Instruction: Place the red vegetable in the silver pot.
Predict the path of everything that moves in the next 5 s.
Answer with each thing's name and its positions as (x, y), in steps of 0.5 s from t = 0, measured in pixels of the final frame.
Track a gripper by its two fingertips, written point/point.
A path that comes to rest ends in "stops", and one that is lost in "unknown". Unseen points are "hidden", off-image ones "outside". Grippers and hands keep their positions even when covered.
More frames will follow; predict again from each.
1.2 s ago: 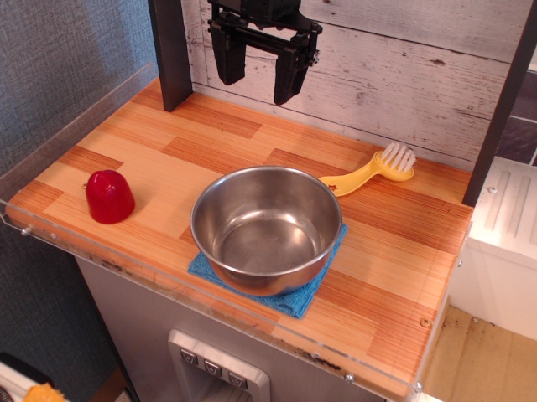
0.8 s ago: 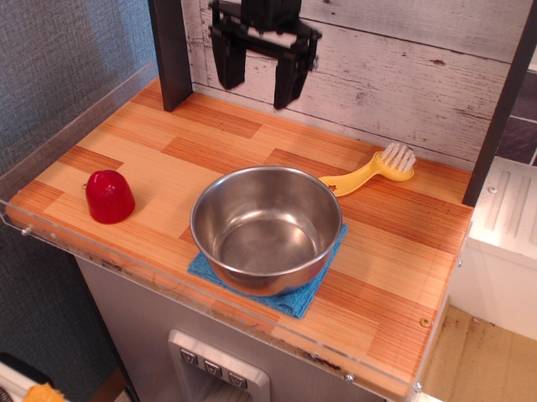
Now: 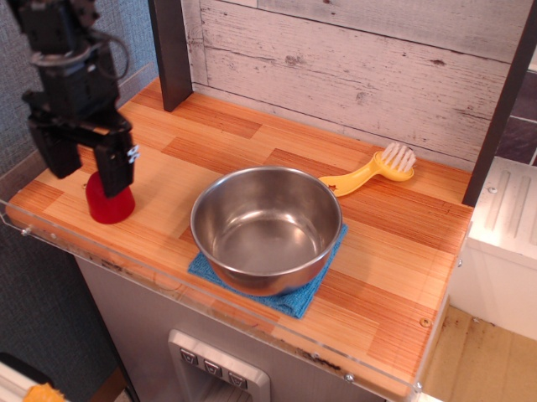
red pepper: (110, 197) (107, 196) (105, 196) (103, 195) (105, 160) (172, 162) (244, 200) (259, 237) (257, 232) (255, 240) (253, 247)
black robot gripper: (66, 173)/(117, 193) (69, 183)/(118, 201) (72, 193)/(118, 209) (76, 201)/(119, 216) (79, 167)/(126, 181) (142, 165)/(191, 187) (212, 200)/(260, 229) (231, 239)/(277, 264) (225, 217)/(276, 241) (206, 174)/(258, 198) (186, 131)/(240, 155)

